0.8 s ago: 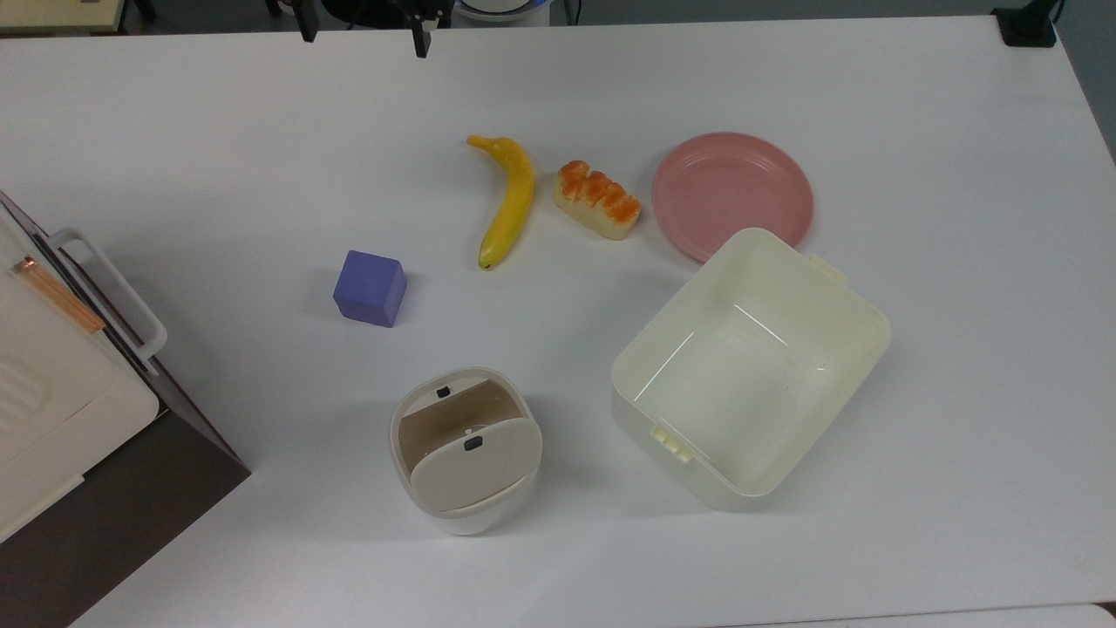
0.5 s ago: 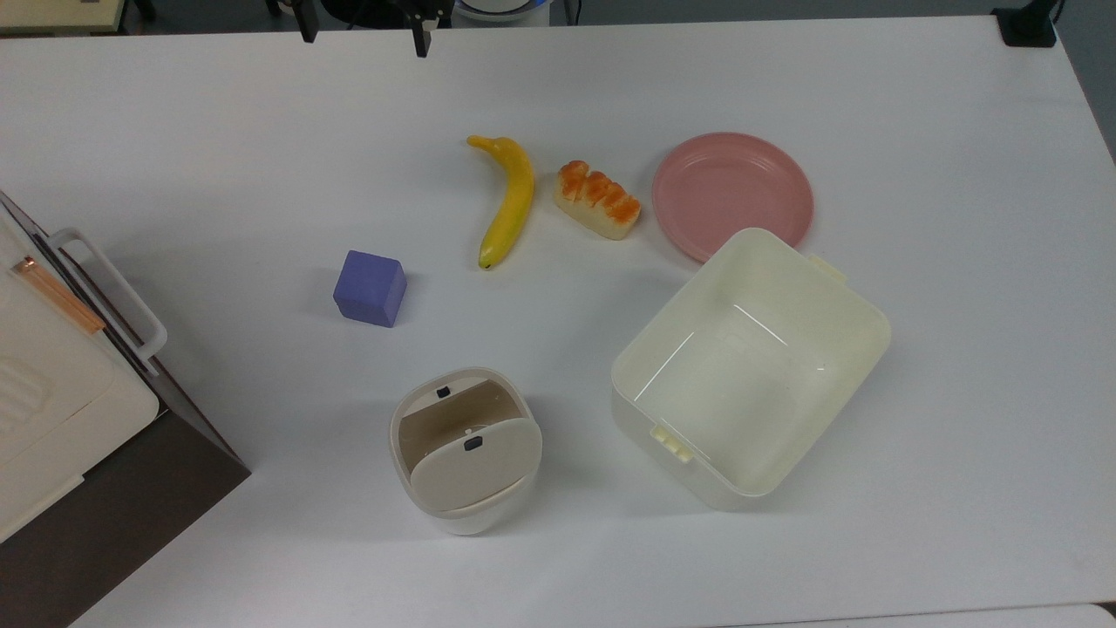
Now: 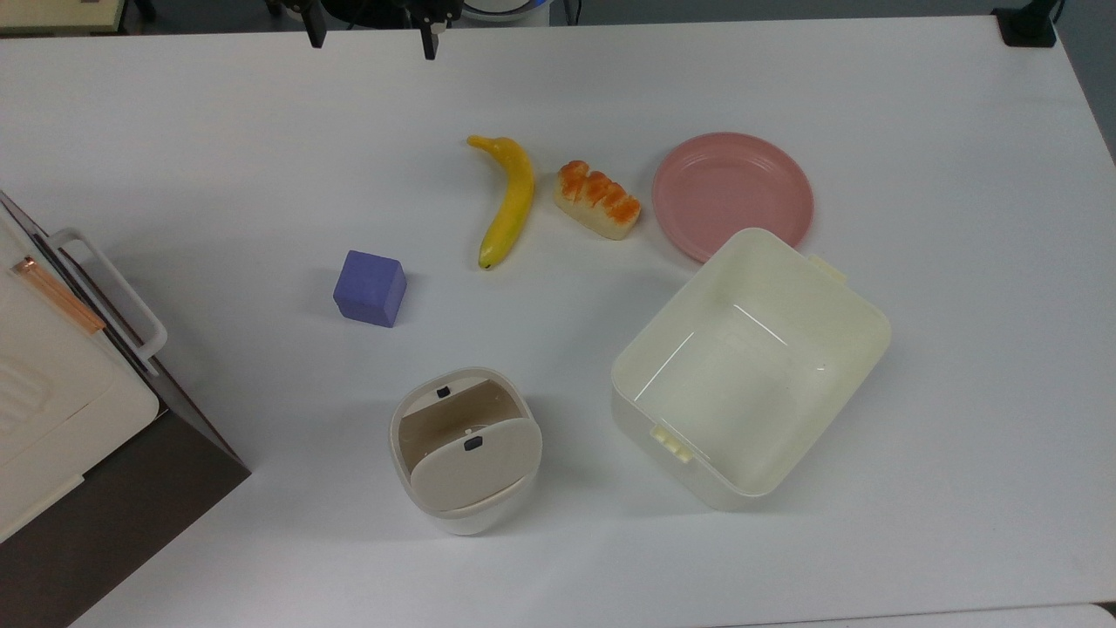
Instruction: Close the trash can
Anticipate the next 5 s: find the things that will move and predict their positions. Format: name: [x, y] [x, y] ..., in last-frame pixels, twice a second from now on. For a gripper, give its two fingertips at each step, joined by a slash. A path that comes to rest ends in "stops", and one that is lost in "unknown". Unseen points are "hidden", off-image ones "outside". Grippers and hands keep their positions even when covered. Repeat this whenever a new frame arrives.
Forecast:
gripper: [327, 45]/[428, 56] [328, 51]/[430, 55] [327, 50]/[428, 57] [325, 51]/[426, 62] [327, 53]/[428, 64] [387, 199]/[413, 211] [413, 284]/[413, 285] [405, 373]/[405, 374] [445, 428]/[446, 428] [472, 433]/[473, 434] [504, 443]/[504, 444]

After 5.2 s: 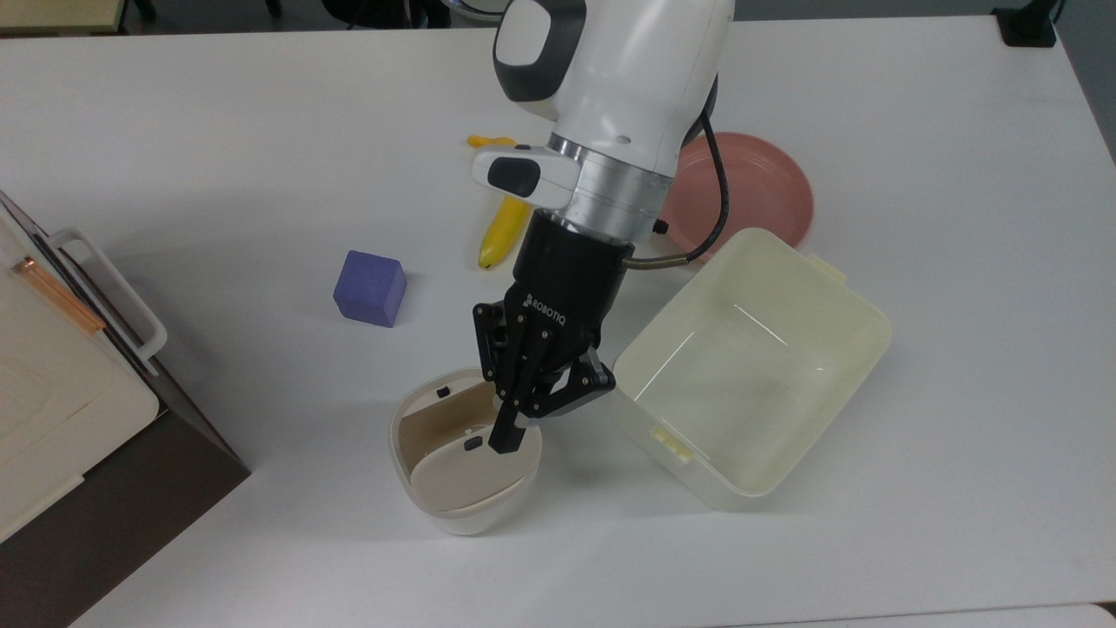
gripper: [502, 448]/[503, 449] [449, 412]/[450, 412] [426, 350]/[426, 350] [456, 435]/[457, 435] [454, 461]/[455, 461] [425, 430]/[426, 431] [417, 401]/[418, 402] [432, 391]/[434, 392] [453, 378]/[472, 392] [353, 117]/[445, 160] outside

